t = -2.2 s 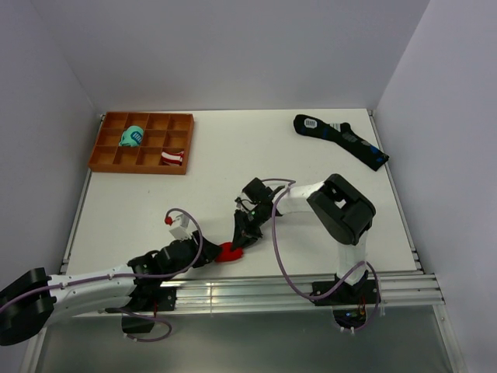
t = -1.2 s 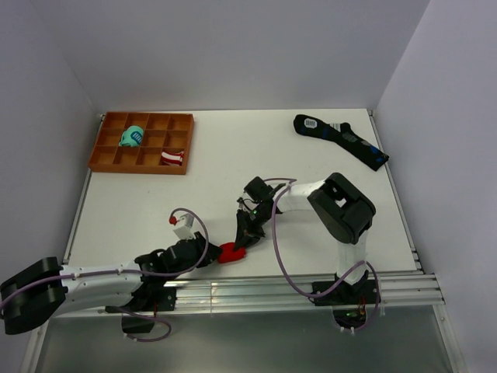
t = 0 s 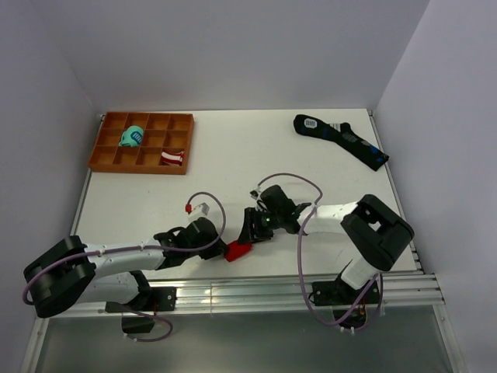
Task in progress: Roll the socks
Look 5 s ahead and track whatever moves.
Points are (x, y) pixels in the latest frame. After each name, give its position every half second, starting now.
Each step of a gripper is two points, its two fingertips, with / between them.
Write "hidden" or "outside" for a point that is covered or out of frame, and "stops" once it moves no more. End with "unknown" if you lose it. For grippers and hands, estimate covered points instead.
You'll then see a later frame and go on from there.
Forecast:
robot's left gripper: (226, 249)/(227, 249) (228, 250)/(229, 249) (229, 250)/(230, 250) (232, 250)/(233, 250) (233, 251)/(234, 250) (235, 251)/(236, 251) (236, 251)/(237, 251) (233, 250)/(234, 250) (212, 248)/(220, 245) (210, 250)/(219, 245) (214, 254)/(225, 246)
robot's right gripper: (239, 242)/(247, 241) (244, 236)/(253, 235) (246, 235)/(255, 234) (247, 240)/(255, 238) (248, 248)/(256, 245) (247, 250)/(255, 247) (251, 251)/(253, 250) (247, 251)/(249, 251) (243, 250)/(245, 251) stops

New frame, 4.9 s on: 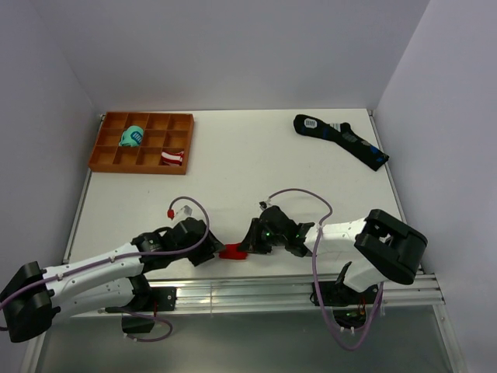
red rolled sock: (233, 251) (233, 251) (232, 251) (231, 251) (231, 250) (231, 250) (231, 251) (231, 252) (231, 253) (229, 250) (221, 241)
robot's left gripper: (213, 254)/(224, 246) (219, 256)/(230, 246) (221, 263)/(233, 248) (220, 262)/(231, 246) (221, 260)/(232, 244) (222, 257)/(232, 242) (223, 255)/(232, 242) (224, 255)/(232, 243) (224, 255)/(232, 244) (227, 254)/(232, 248) (218, 242)/(220, 236)
robot's right gripper: (239, 249)/(241, 250) (239, 249)/(241, 250) (238, 249)/(240, 250) (237, 249)/(239, 249) (236, 249)/(238, 249) (236, 249)/(238, 249) (236, 251)/(237, 252) (236, 253)/(237, 254) (235, 255)/(237, 256) (236, 255)/(238, 257) (251, 226)/(262, 231)

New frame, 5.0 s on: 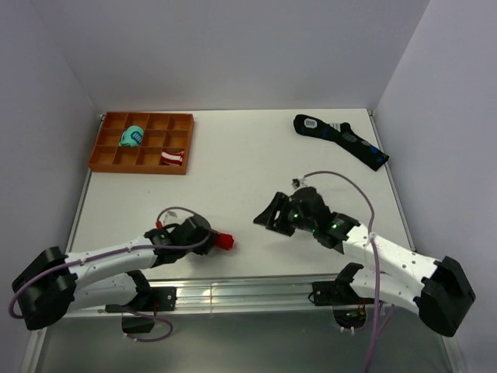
red rolled sock: (221, 240) (193, 184) (169, 162) (153, 150) (152, 153) (150, 158) stops
robot's left gripper: (215, 239)/(218, 232) (173, 145)/(174, 138) (145, 148)/(147, 141) (148, 152)/(149, 146) (146, 158)/(147, 151) (144, 163)/(145, 157) (145, 165)/(146, 159) (145, 165)/(146, 157) (144, 165)/(147, 150) (144, 162)/(147, 146) (145, 162)/(148, 145)
robot's right gripper: (254, 221)/(265, 227) (270, 195)/(282, 200) (275, 198)/(287, 202) (276, 200)/(288, 203) (277, 203)/(289, 207) (277, 205)/(289, 209) stops

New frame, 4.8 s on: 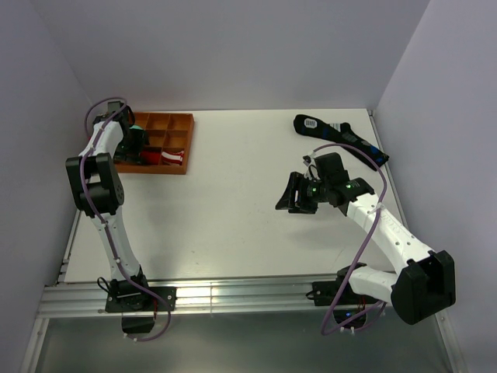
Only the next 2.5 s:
robot's left gripper: (144, 162)/(148, 146) (144, 160)/(147, 143) (143, 159)/(147, 141) (137, 146)/(145, 127) (155, 160)/(168, 147) (155, 161)/(170, 150)
robot's right gripper: (277, 207)/(288, 210) (276, 207)/(288, 211) (276, 208)/(288, 211) (275, 206)/(287, 209) (277, 183)/(291, 187) (279, 178)/(294, 182)

